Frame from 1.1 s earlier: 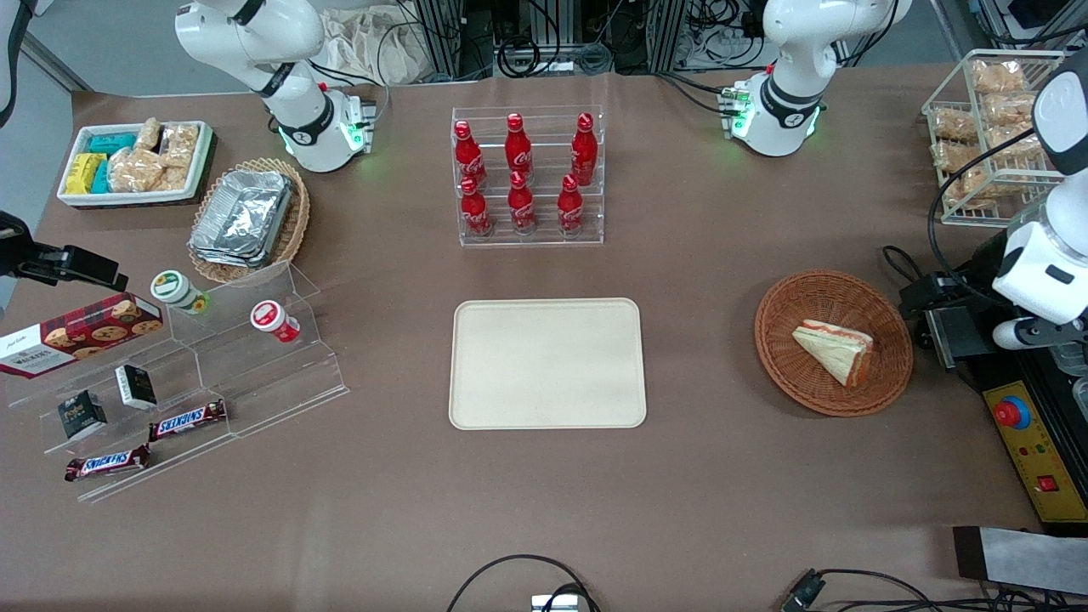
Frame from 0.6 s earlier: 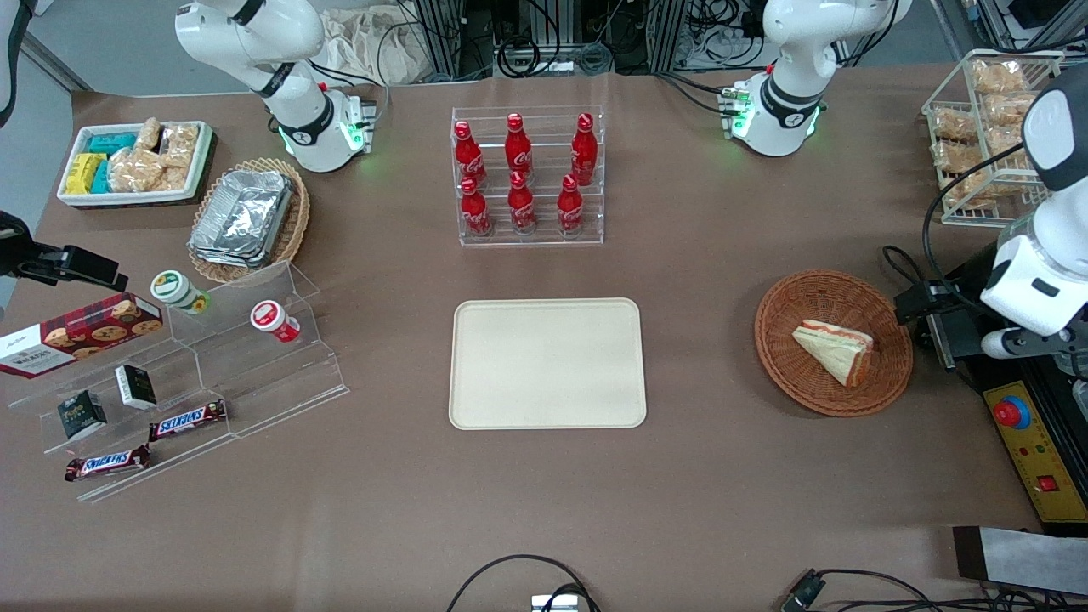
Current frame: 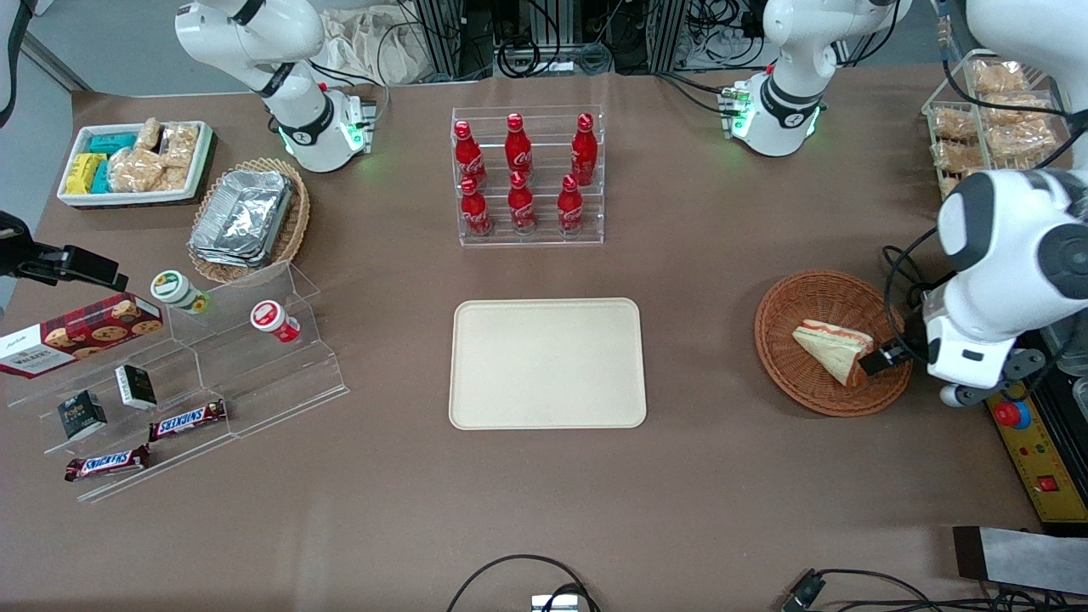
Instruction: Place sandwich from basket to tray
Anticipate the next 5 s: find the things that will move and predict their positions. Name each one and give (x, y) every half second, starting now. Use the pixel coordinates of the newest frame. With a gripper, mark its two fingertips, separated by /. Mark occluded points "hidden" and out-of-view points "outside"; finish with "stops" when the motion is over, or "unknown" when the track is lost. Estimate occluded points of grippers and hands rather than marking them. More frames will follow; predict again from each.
triangular sandwich: (836, 350) (836, 350) (836, 350) (836, 350) (834, 349) (856, 341) (841, 338) hidden hidden hidden hidden
gripper: (867, 366)/(914, 340) (844, 368)/(881, 337) (836, 364)/(871, 333) (825, 360)/(858, 331) (833, 358)/(848, 345) (867, 342)/(876, 335) (821, 337)/(834, 332) (665, 362)/(676, 361) (623, 364)/(633, 363) (616, 369)/(625, 368) (604, 376)/(644, 372)

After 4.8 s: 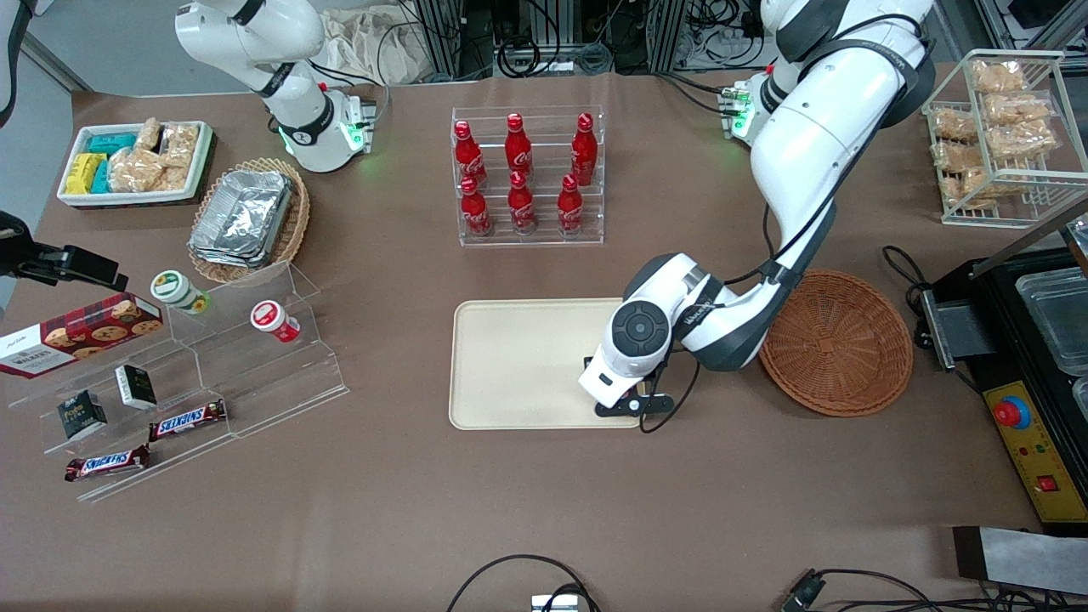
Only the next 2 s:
gripper: (610, 372)/(636, 370) (612, 375)/(662, 369) (675, 347)/(730, 335) (696, 312)/(753, 298) (774, 289)/(839, 285)

